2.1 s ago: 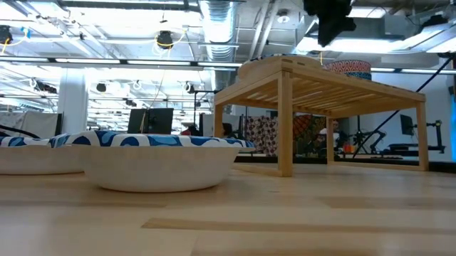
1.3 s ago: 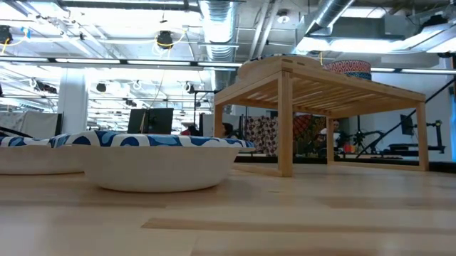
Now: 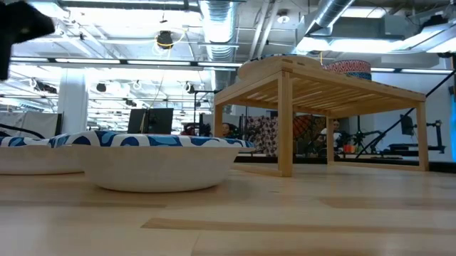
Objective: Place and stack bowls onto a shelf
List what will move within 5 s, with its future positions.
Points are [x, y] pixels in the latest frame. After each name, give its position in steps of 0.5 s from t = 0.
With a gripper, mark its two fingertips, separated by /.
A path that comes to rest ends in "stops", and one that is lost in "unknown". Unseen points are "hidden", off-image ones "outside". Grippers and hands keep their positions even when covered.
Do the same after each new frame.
blue-rimmed paper bowl: [39, 154] [39, 154] [41, 153] [82, 78] [156, 51] [235, 41] [282, 39] [281, 50] [282, 60] [282, 65] [282, 65]
robot's left gripper: outside [3, 130]/outside [12, 147]/outside [61, 46]/[61, 46] outside [246, 1]/[246, 1] [265, 30]/[265, 30] [267, 36]/[267, 37] [268, 15]/[269, 16] outside outside

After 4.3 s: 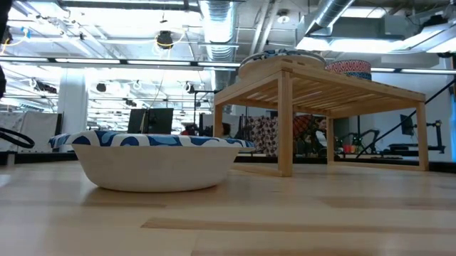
blue-rimmed paper bowl: [153, 160] [153, 160] [153, 160] [153, 160] [153, 160] [153, 160] [153, 160] [130, 164] [156, 165] stops
teal patterned ceramic bowl: hidden hidden hidden hidden hidden hidden hidden hidden [167, 33] [184, 18] [201, 4]
robot's left gripper: outside outside outside outside [131, 101]/[140, 97] [138, 134]/[150, 130] [137, 141]/[149, 138] [146, 139]/[147, 139] [157, 49]/[157, 49] [186, 29]/[186, 29] outside

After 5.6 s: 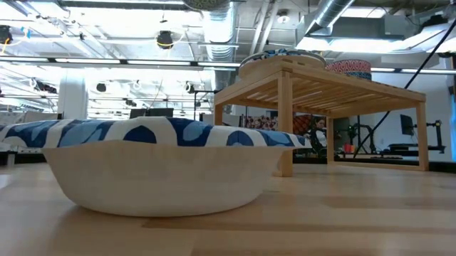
teal patterned ceramic bowl: [207, 1] [173, 2] [188, 9] [214, 7] [213, 6] [212, 5] [213, 4] [214, 4] [216, 4] [236, 12] [332, 49]
robot's left gripper: outside [173, 24]/[173, 24] [189, 47]/[189, 47] [218, 41]/[218, 40] [226, 41]/[226, 41] [213, 32]/[213, 31] [215, 25]/[215, 22] [218, 31]/[219, 28] [223, 34]/[227, 21] [222, 30]/[230, 3] [268, 8]/outside

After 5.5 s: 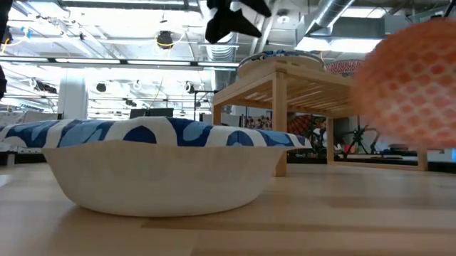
teal patterned ceramic bowl: [427, 85] [436, 143] [426, 143] [431, 142] [450, 140] [451, 144] [448, 153] [447, 156] hidden hidden [346, 18]
robot's left gripper: [259, 32]/[268, 15] [255, 62]/[262, 51] outside outside outside outside outside outside outside outside outside
robot's right gripper: outside [358, 11]/[358, 11] outside outside outside outside outside outside outside outside [364, 26]/[366, 27]

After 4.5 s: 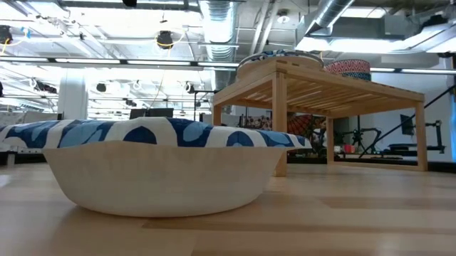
teal patterned ceramic bowl: hidden [346, 18] [342, 41] [343, 45] [347, 55] [348, 60] [347, 64] stops
robot's right gripper: outside [364, 26]/[366, 27] [360, 47]/[362, 47] [359, 51]/[361, 52] [363, 60]/[365, 61] [364, 63]/[366, 64] [358, 61]/[369, 64] [373, 48]/[379, 49] [356, 53]/[356, 53] [362, 57]/[362, 57] [361, 63]/[362, 63]

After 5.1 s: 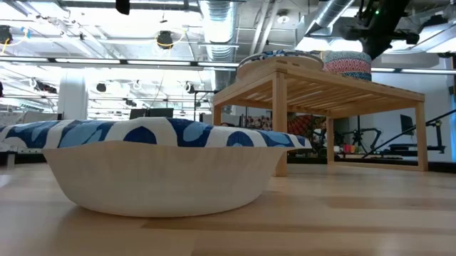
blue-rimmed paper bowl: [156, 165] [156, 165] [156, 165] [156, 165] [156, 165] [156, 165] [156, 165] [156, 165] [154, 165] [173, 64] [216, 3]
robot's left gripper: outside outside outside outside outside outside [156, 92]/[164, 57] [147, 144]/[163, 127] [126, 173]/[140, 160] [168, 71]/[168, 71] outside
robot's right gripper: [361, 65]/[361, 65] [352, 34]/[352, 34] outside outside outside outside outside outside outside outside outside

